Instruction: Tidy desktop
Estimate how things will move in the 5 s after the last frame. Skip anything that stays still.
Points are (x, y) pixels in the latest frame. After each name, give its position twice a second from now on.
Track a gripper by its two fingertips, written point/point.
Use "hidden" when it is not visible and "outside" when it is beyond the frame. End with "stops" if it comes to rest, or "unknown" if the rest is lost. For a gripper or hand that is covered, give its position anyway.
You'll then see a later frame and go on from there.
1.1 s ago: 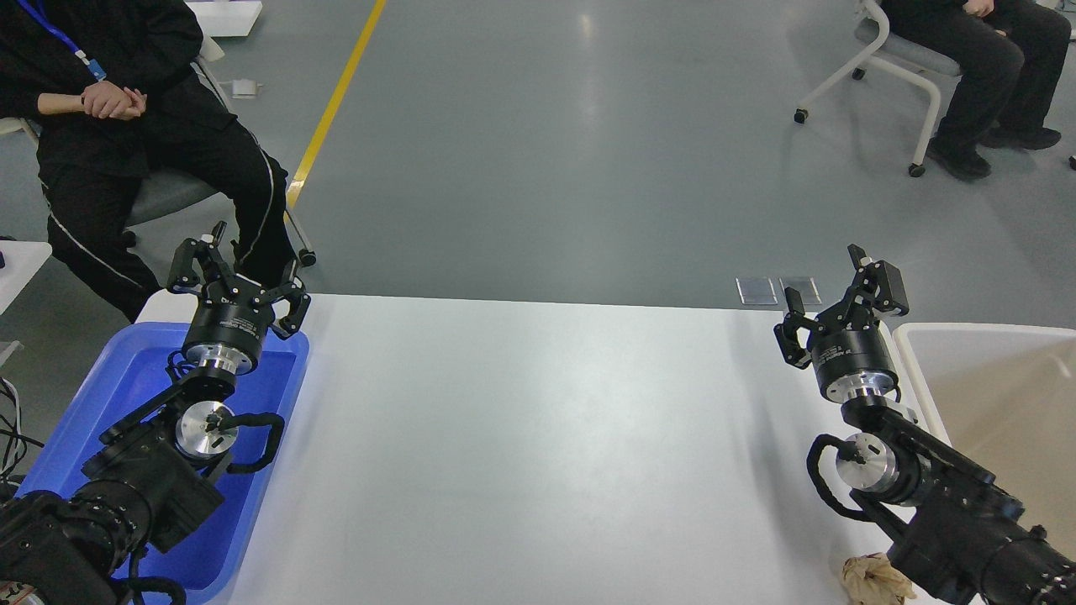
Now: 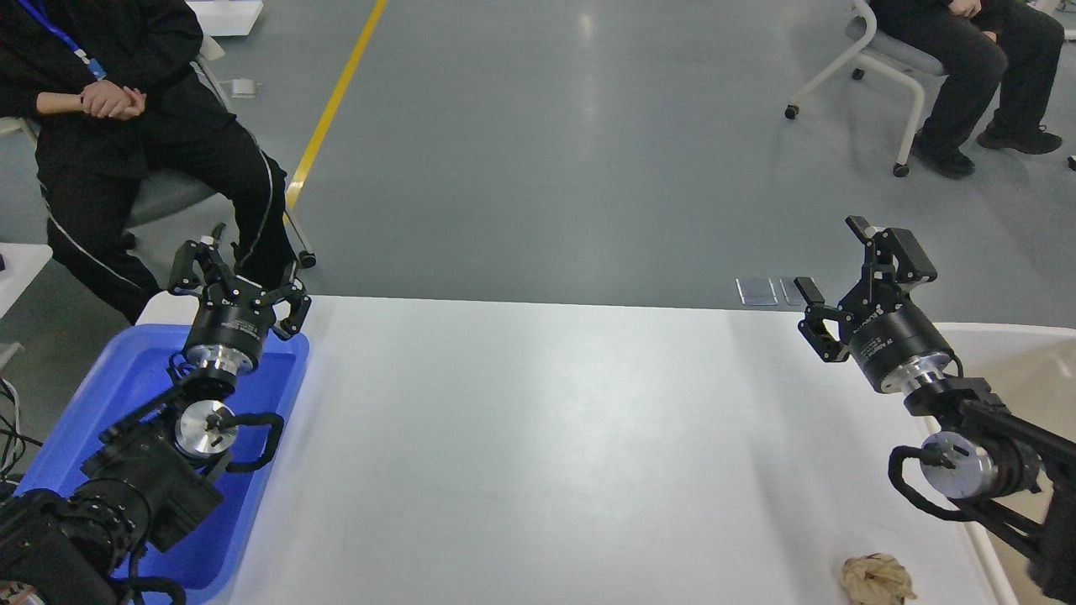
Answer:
crumpled brown paper ball: (876, 581) (876, 581) (876, 581) (876, 581) (876, 581) (876, 580) (875, 579) (883, 572) (938, 514) (992, 382) (1027, 321)
robot's right gripper: (865, 214)/(814, 268) (838, 288)/(842, 337) (835, 449)/(886, 455) (842, 524)/(896, 506) (846, 565)/(898, 540) (838, 584)/(890, 558) (849, 580)/(849, 580) (854, 578)/(854, 578) (914, 516)/(914, 516) (949, 391)/(949, 391) (992, 318)/(992, 318)

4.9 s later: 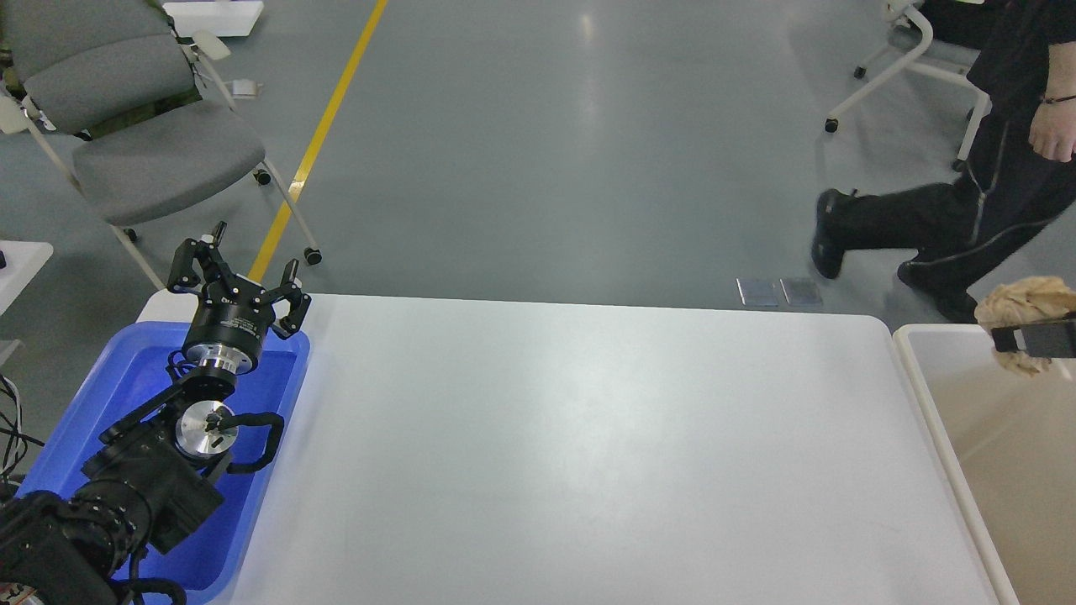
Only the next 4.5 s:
crumpled brown paper ball: (1027, 321) hidden hidden hidden (1068, 460) (1066, 460) hidden hidden hidden hidden
robot's right gripper: (981, 326)/(981, 326) outside outside outside outside outside outside (1056, 341)/(1049, 403) (964, 267)/(914, 317) unknown

